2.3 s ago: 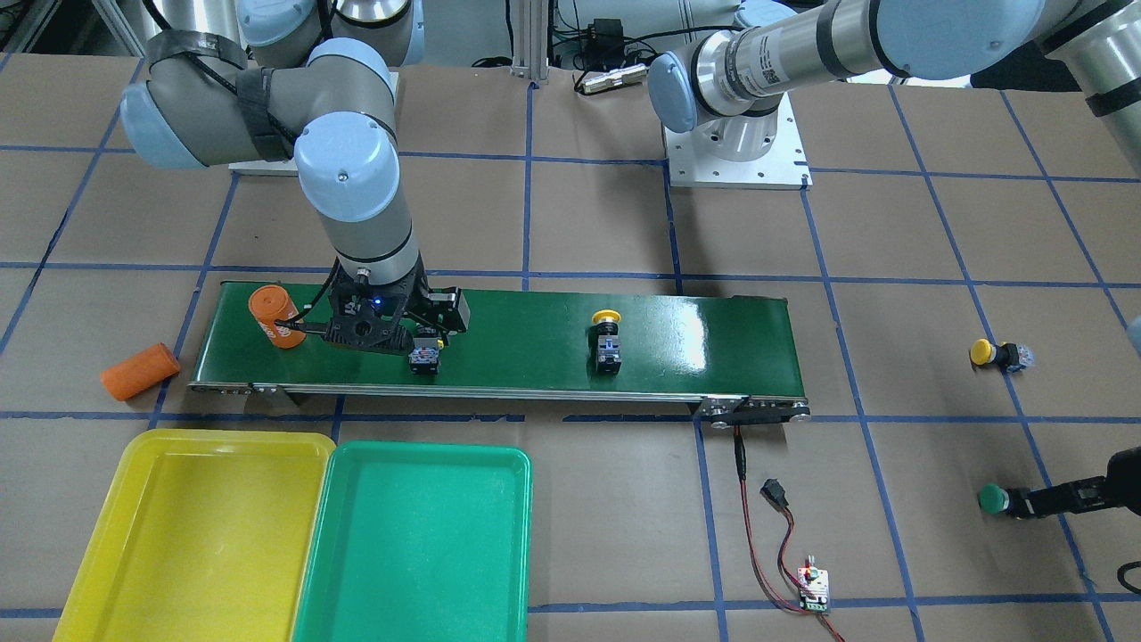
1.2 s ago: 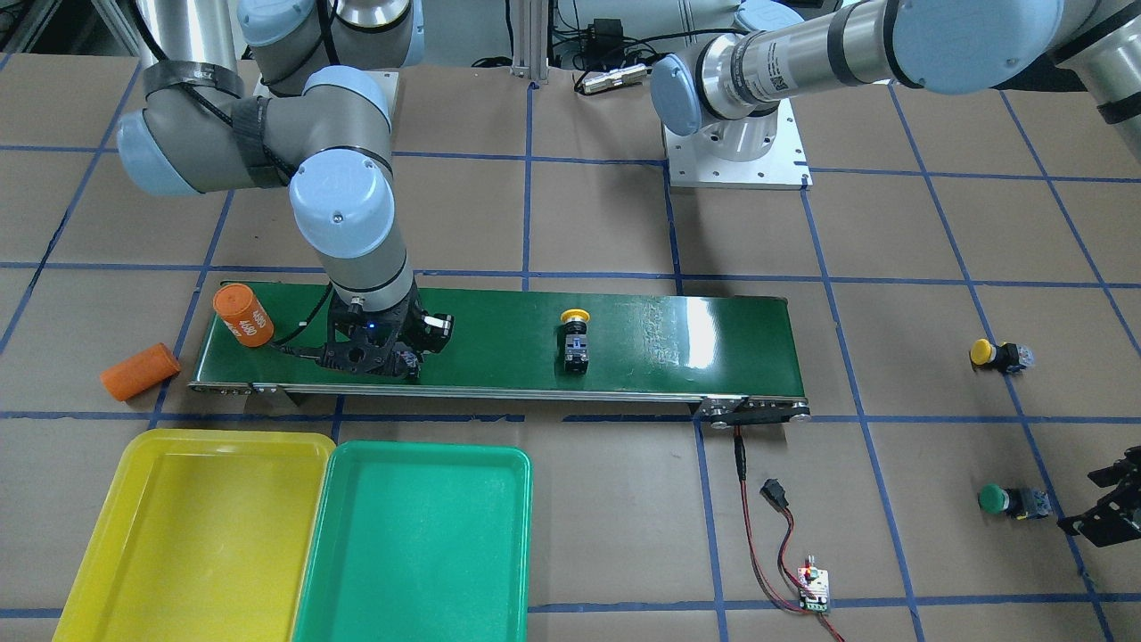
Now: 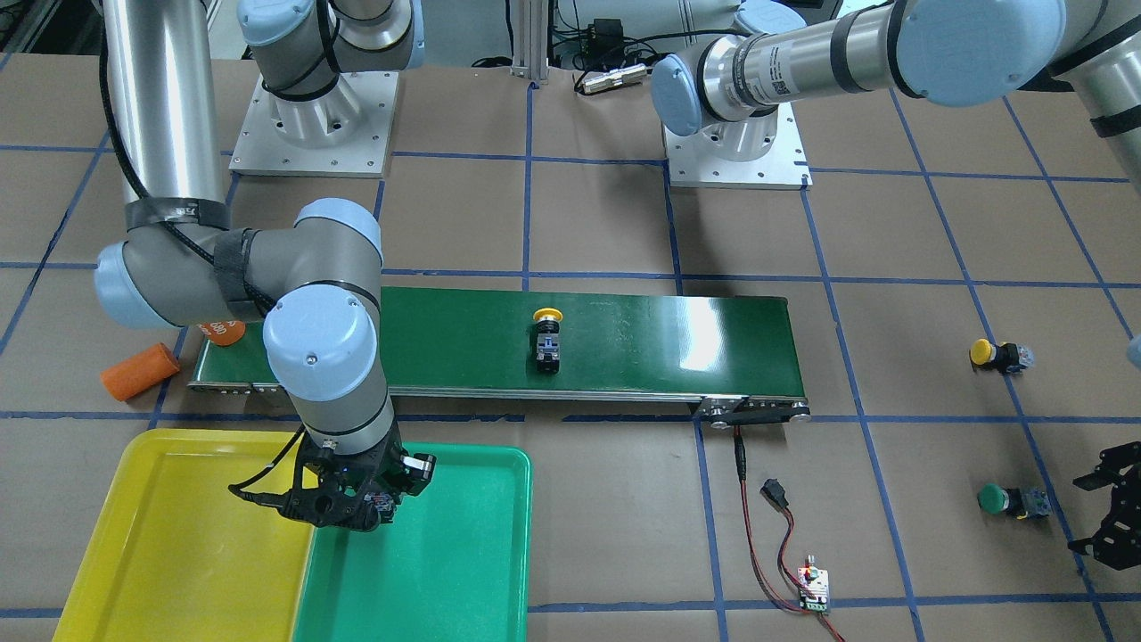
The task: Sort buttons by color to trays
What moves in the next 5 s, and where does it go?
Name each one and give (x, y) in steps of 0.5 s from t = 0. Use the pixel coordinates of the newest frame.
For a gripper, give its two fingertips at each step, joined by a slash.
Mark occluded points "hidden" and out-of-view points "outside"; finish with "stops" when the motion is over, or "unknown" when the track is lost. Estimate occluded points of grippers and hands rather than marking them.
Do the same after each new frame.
yellow push button: (547, 339) (535, 339) (523, 339) (508, 339) (494, 339) (480, 339) (466, 339) (453, 340) (437, 345) (422, 350) (354, 381)
green push button: (1014, 501) (1014, 501) (1014, 501) (1013, 495) (1012, 489) (993, 470) (948, 432) (901, 398) (845, 375) (790, 352) (762, 342)
orange cylinder with white print: (216, 316) (197, 314) (180, 312) (179, 308) stops
robot's left gripper: (1078, 489)/(1074, 548) (1073, 490)/(1070, 549) (1068, 488)/(1068, 548) (1034, 471)/(1036, 531) (1024, 464)/(1025, 523) (1025, 478)/(1026, 506) (997, 446)/(986, 467) (909, 411)/(887, 424) (839, 381)/(813, 388) (809, 371)/(781, 376) (773, 362)/(745, 363)
robot's right gripper: (398, 502)/(367, 497) (410, 510)/(343, 500) (397, 465)/(322, 452) (380, 401)/(305, 387) (374, 332)/(299, 316) (405, 323)/(332, 311) (458, 330)/(389, 321) (478, 336)/(412, 329) (471, 348)/(415, 340) (445, 349)/(422, 345) (363, 392)/(338, 387)

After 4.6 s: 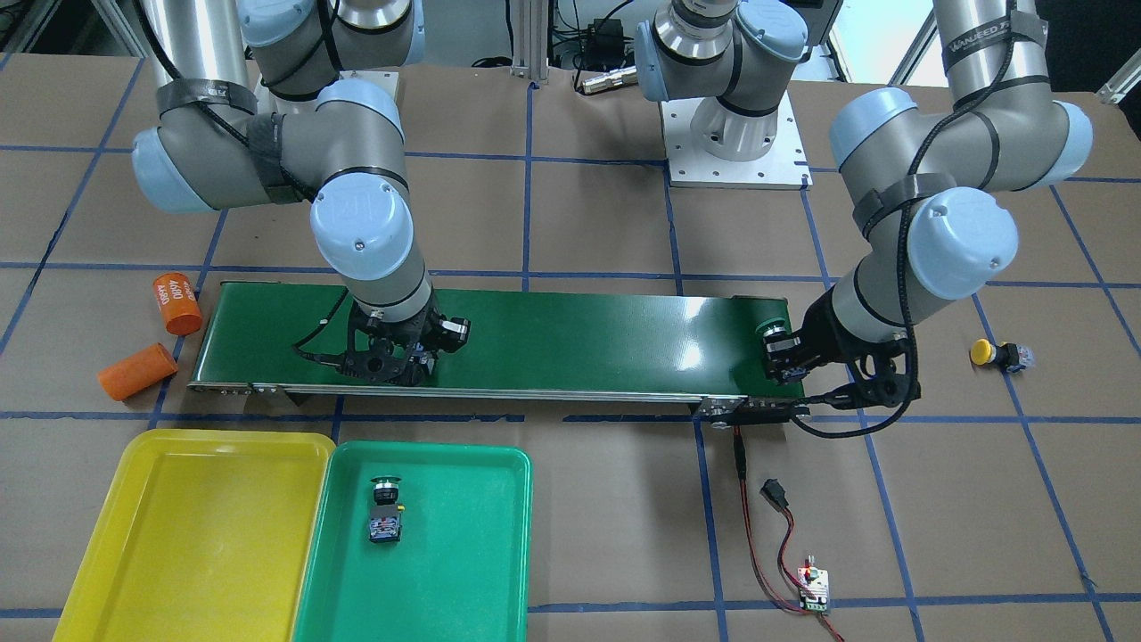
yellow push button: (419, 351) (338, 388) (237, 438) (138, 489) (148, 511) (157, 530) stops
green push button: (779, 348) (758, 341) (737, 345) (716, 350) (702, 350) (688, 350) (674, 350) (660, 350) (647, 349) (634, 348) (620, 348)
robot's left gripper: (798, 369)/(770, 373) (770, 362)/(742, 362) (744, 356)/(716, 355) (735, 365)/(703, 364) (793, 349)/(727, 348) (986, 320)/(921, 331) (1081, 319)/(1039, 354) (1069, 333)/(1056, 382) (1062, 345)/(1062, 398) (1045, 335)/(1052, 388) (1023, 329)/(1032, 382)
robot's right gripper: (437, 352)/(414, 348) (335, 406)/(310, 400) (186, 464)/(159, 459) (161, 505)/(134, 502) (184, 514)/(126, 507) (187, 415)/(105, 405) (198, 279)/(112, 269) (223, 243)/(140, 233) (228, 253)/(147, 243) stops

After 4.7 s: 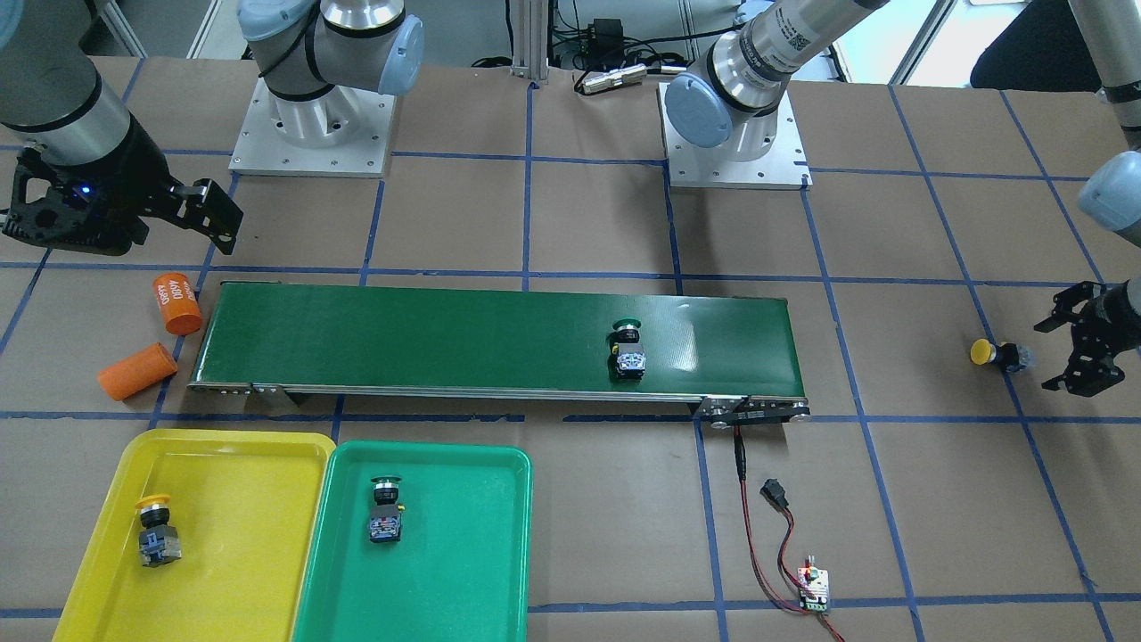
green push button: (628, 348) (614, 348) (600, 348) (587, 347) (574, 346) (562, 346) (551, 345) (540, 344) (527, 344) (513, 344) (499, 344)
yellow push button: (1000, 355) (1000, 355) (1000, 355) (1005, 354) (1013, 354) (990, 355) (922, 361) (853, 366) (802, 363) (759, 356) (716, 350)
robot's left gripper: (1038, 333)/(1046, 386) (1011, 324)/(1021, 376) (1003, 320)/(1014, 370) (1007, 341)/(1013, 370) (1027, 349)/(1032, 372) (1019, 359)/(1012, 379) (955, 374)/(934, 387) (853, 384)/(825, 389) (779, 380)/(750, 381) (738, 361)/(710, 361) (744, 357)/(691, 357)
robot's right gripper: (230, 253)/(149, 243) (232, 251)/(152, 241) (237, 250)/(158, 240) (259, 250)/(181, 244) (301, 254)/(223, 254) (307, 257)/(230, 257) (334, 276)/(262, 270) (383, 297)/(311, 288) (396, 298)/(325, 289) (407, 304)/(335, 297) (441, 320)/(372, 311)

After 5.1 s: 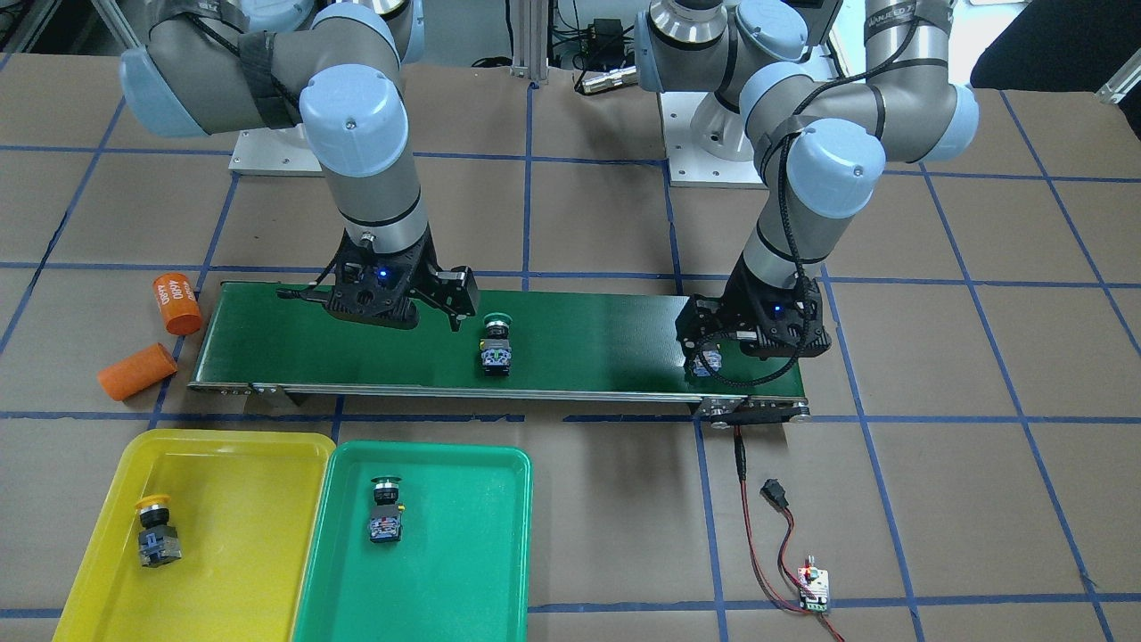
green push button: (496, 344) (486, 344) (475, 344) (460, 348) (438, 360) (425, 396) (428, 467) (431, 538) (431, 560) stops
yellow push button: (704, 348) (693, 346) (682, 346) (669, 346) (653, 345) (639, 344) (626, 344) (614, 344) (601, 344) (587, 343) (575, 342)
robot's left gripper: (754, 356)/(692, 355) (801, 285)/(723, 285) (818, 246)/(732, 245) (840, 255)/(751, 256) (859, 267)/(767, 270) (860, 268)/(769, 271) (861, 272)/(770, 276) (868, 269)/(775, 273) (864, 241)/(772, 247) (855, 241)/(765, 247) (856, 223)/(766, 230)
robot's right gripper: (452, 326)/(383, 316) (480, 334)/(414, 324) (493, 341)/(430, 333) (476, 347)/(435, 341) (458, 351)/(429, 347) (431, 395)/(398, 391) (422, 515)/(386, 512) (429, 544)/(389, 540) (417, 531)/(339, 520) (395, 485)/(314, 473) (393, 433)/(312, 417)

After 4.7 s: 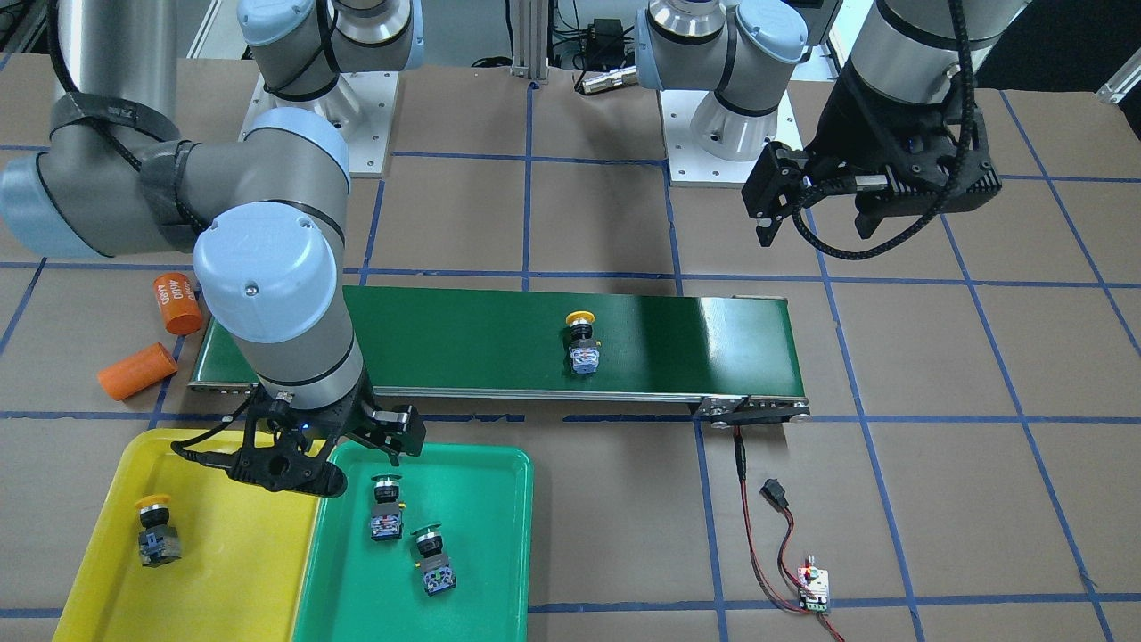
yellow push button: (581, 342) (570, 342) (558, 342) (544, 342) (528, 341) (513, 342) (501, 343) (490, 345) (468, 351) (383, 382) (298, 413)
robot's right gripper: (396, 458)/(315, 445) (388, 415)/(308, 398) (384, 369)/(305, 348) (417, 376)/(342, 355) (473, 377)/(401, 357) (505, 370)/(437, 352) (523, 353)/(459, 337) (519, 347)/(458, 332) (496, 348)/(467, 340) (445, 375)/(416, 366) (291, 429)/(259, 421)

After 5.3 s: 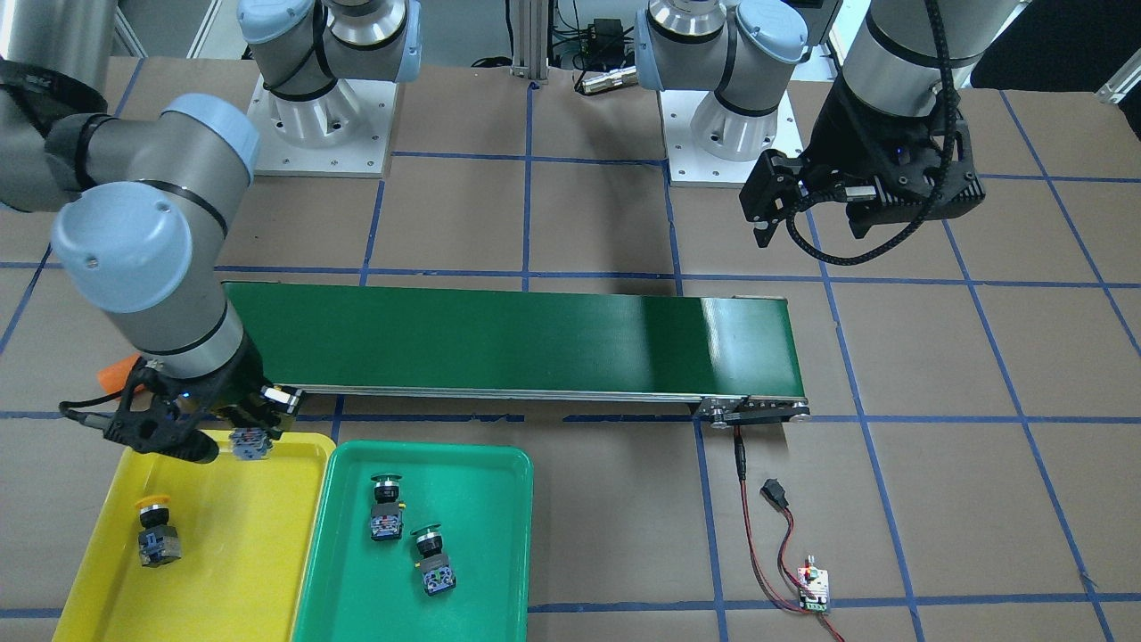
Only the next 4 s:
yellow push button: (251, 430) (239, 465) (226, 500) (217, 524) stops
robot's left gripper: (851, 235)/(764, 243) (850, 236)/(763, 244) (848, 244)/(762, 253) (856, 246)/(768, 255) (859, 247)/(771, 256) (856, 255)/(768, 264) stops
robot's right gripper: (254, 462)/(221, 456) (233, 508)/(200, 502) (224, 521)/(177, 513) (236, 456)/(155, 441) (252, 262)/(167, 246) (292, 200)/(208, 182) (324, 195)/(239, 181) stops

